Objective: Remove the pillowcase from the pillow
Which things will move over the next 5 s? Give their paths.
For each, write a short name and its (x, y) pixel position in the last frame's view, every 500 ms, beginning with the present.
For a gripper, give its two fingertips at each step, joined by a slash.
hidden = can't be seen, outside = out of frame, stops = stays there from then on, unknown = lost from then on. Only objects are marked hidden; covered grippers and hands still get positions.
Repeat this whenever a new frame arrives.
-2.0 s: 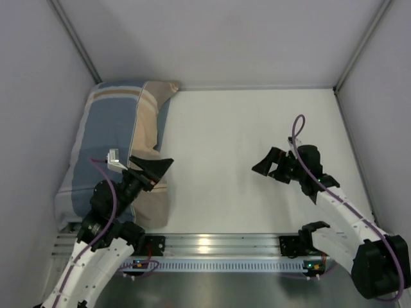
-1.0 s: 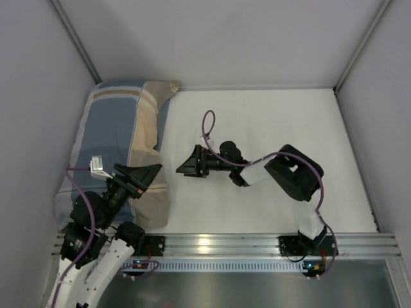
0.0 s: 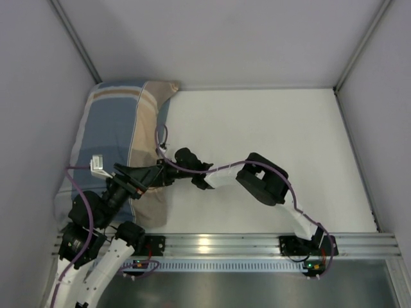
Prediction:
blue and tan pillowcase: (116, 154) (153, 157) (220, 154) (189, 149) (173, 155) (169, 156) (168, 173) (167, 182) (167, 182) (161, 173) (162, 169)
robot's left gripper: (155, 172)/(161, 165) (152, 175)/(159, 167) (156, 176)/(164, 167) (161, 181)/(162, 180) (131, 188)/(137, 180) (135, 191)/(142, 183) (122, 190)/(127, 183) (159, 191)/(170, 183) (168, 185)/(181, 179) (177, 182)/(188, 177) (195, 165)/(211, 164)
robot's right gripper: (145, 187)/(147, 186) (200, 164)/(200, 164) (263, 128)/(263, 128) (190, 179)/(190, 179) (163, 209)/(178, 187) (158, 215)/(173, 193) (165, 245)/(180, 222) (214, 210)/(234, 201) (215, 218)/(233, 211) (222, 184)/(223, 184) (226, 171)/(226, 171)

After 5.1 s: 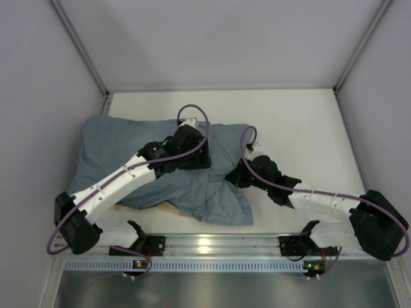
blue and tan pillowcase: (162, 168) (168, 168) (177, 167) (182, 165) (178, 166) (180, 167) stops
robot's left gripper: (194, 164)/(210, 163) (201, 173)/(205, 173) (175, 182)/(176, 182) (186, 181)/(207, 183) (208, 167)/(233, 171) (203, 174)/(203, 174) (176, 170)/(176, 170) (174, 176)/(174, 176) (188, 174)/(188, 174) stops
robot's right gripper: (226, 176)/(227, 176) (233, 180)/(234, 180) (251, 167)/(252, 167) (249, 170)/(249, 170) (245, 173)/(245, 173) (246, 174)/(247, 174) (257, 167)/(258, 167) (255, 165)/(271, 166) (217, 168)/(236, 162) (207, 175)/(225, 170) (211, 173)/(223, 170)

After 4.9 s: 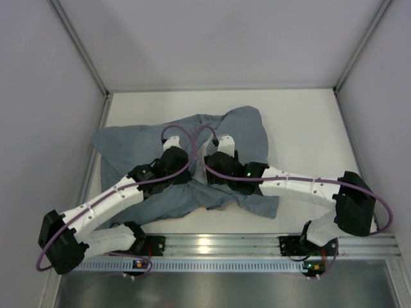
blue and tan pillowcase: (182, 168) (182, 168) (180, 167) (175, 167) (174, 167) (174, 167) (174, 167) (174, 167) (174, 166) (169, 160) (168, 148)
white pillow: (185, 166) (185, 166) (185, 166) (183, 165) (182, 164) (182, 164) (182, 164) (182, 164) (181, 163) (176, 157) (174, 146)
robot's left gripper: (189, 174)/(189, 174) (189, 175)/(189, 175) (187, 173)/(187, 173) (179, 170)/(179, 170) (167, 171)/(183, 167) (223, 164)/(245, 175) (218, 164)/(239, 177) (221, 163)/(241, 175) (229, 166)/(229, 166) (211, 145)/(211, 145) (211, 132)/(211, 132)
robot's right gripper: (208, 174)/(224, 170) (220, 172)/(224, 172) (247, 171)/(247, 171) (267, 170)/(267, 170) (257, 175)/(257, 175) (256, 175)/(256, 175) (255, 175)/(255, 175) (254, 176)/(254, 176) (254, 175)/(254, 175) (250, 170)/(251, 170) (238, 177)/(238, 177)

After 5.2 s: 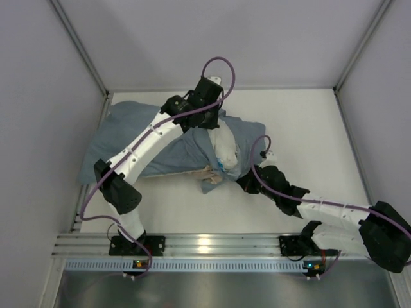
blue and tan pillowcase: (168, 144) (168, 143) (154, 157) (148, 171) (148, 172) (148, 174) (147, 179) (146, 180) (143, 180) stops
white pillow: (173, 142) (172, 143) (160, 159) (155, 172) (155, 173) (153, 176) (149, 181) (148, 181) (147, 181) (150, 180) (158, 179)
robot's left gripper: (212, 123)/(212, 123) (196, 142)/(196, 142) (180, 166)/(180, 166) (184, 173)/(184, 173) (184, 179)/(184, 179) (183, 180)/(183, 180) (167, 182)/(167, 182) (174, 188)/(174, 188) (177, 186)/(177, 186) (173, 187)/(173, 187) (164, 185)/(164, 185)
robot's right gripper: (238, 181)/(238, 181) (238, 182)/(238, 182) (227, 178)/(246, 174) (216, 180)/(234, 174) (209, 164)/(222, 158) (213, 156)/(213, 156) (246, 148)/(247, 148) (219, 165)/(231, 162) (208, 189)/(213, 186) (220, 172)/(221, 172) (240, 157)/(240, 157)

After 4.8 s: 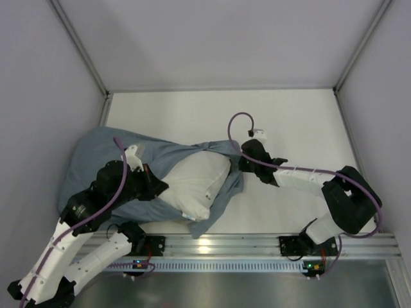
blue and tan pillowcase: (143, 180) (141, 178) (141, 181) (154, 176) (158, 175) (159, 175) (157, 174) (160, 174) (163, 175) (172, 172) (184, 166)
white pillow: (157, 180) (162, 178) (162, 181) (172, 172) (176, 170) (177, 170) (176, 167) (178, 168) (180, 169) (194, 164) (217, 156)
robot's left gripper: (166, 185)/(166, 185) (162, 183)/(162, 183) (181, 181)/(181, 181) (204, 165)/(204, 165) (209, 166)/(209, 166) (220, 170)/(220, 170) (199, 168)/(219, 168) (183, 179)/(202, 175) (183, 192)/(199, 188) (196, 186)/(196, 186) (192, 177)/(192, 177)
robot's right gripper: (241, 162)/(241, 162) (234, 158)/(234, 158) (236, 157)/(253, 159) (237, 177)/(249, 178) (234, 177)/(243, 178) (222, 184)/(232, 186) (228, 176)/(229, 176) (233, 172)/(233, 172) (232, 174)/(232, 174) (236, 173)/(237, 173) (270, 156)/(271, 156)

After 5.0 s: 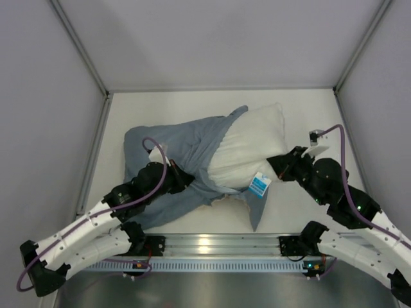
blue and tan pillowcase: (184, 167) (197, 162) (199, 163) (191, 162) (185, 144) (213, 122) (212, 121) (213, 119) (216, 124) stops
white pillow: (215, 157) (237, 148) (239, 151) (225, 155) (224, 147) (228, 146) (229, 146) (227, 148) (200, 151) (198, 151) (196, 151)
robot's left gripper: (192, 177)/(192, 177) (193, 176)/(193, 176) (176, 182)/(196, 177) (185, 191)/(196, 188) (188, 173)/(202, 166) (165, 154)/(183, 144) (179, 174)/(195, 168) (184, 179)/(199, 175) (185, 179)/(201, 176) (191, 196)/(206, 194) (190, 216)/(207, 214)
robot's right gripper: (270, 156)/(271, 156) (307, 148)/(308, 148) (297, 153)/(298, 153) (277, 167)/(278, 167) (262, 175)/(263, 175) (224, 217)/(234, 207) (258, 151)/(278, 152) (259, 166)/(277, 168) (207, 184)/(223, 178) (218, 174)/(235, 168) (213, 173)/(223, 168)

